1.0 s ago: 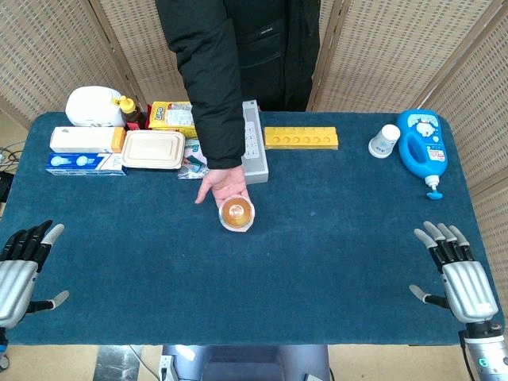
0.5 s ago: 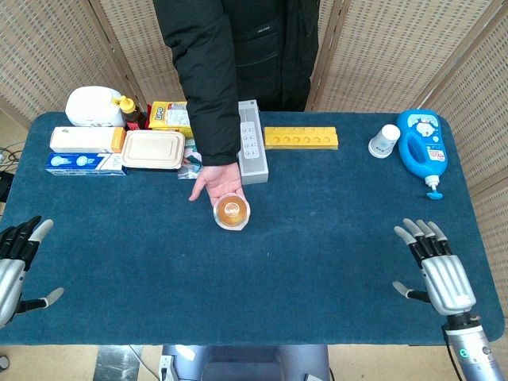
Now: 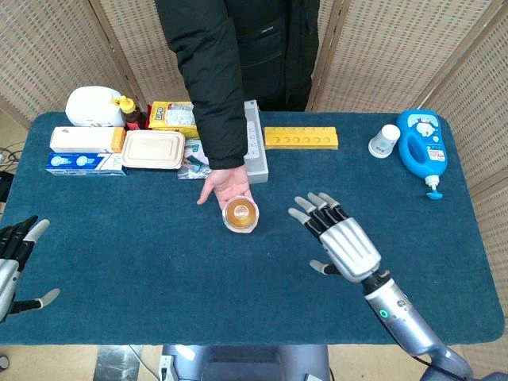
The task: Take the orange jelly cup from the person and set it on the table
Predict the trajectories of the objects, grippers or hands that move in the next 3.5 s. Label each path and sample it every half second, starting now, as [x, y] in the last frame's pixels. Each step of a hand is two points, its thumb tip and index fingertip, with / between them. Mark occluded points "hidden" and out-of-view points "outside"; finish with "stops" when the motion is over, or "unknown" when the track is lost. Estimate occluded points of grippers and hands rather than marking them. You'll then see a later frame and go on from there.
orange jelly cup: [240, 214] [241, 217] [241, 219] [238, 211] [290, 204] [318, 210] [317, 220] [316, 222]
right robot hand: [310, 262]/[289, 210] [253, 248]/[227, 202] [249, 238]/[230, 200] [243, 228]/[229, 192] [293, 222]/[282, 186] [318, 226]/[313, 191] [322, 235]/[314, 190] [356, 256]/[351, 201]
person's hand: [198, 203]/[229, 225] [198, 203]/[230, 227] [196, 203]/[230, 226] [192, 203]/[227, 225] [193, 202]/[230, 224] [191, 200]/[227, 222] [188, 198]/[223, 220] [189, 196]/[223, 219]

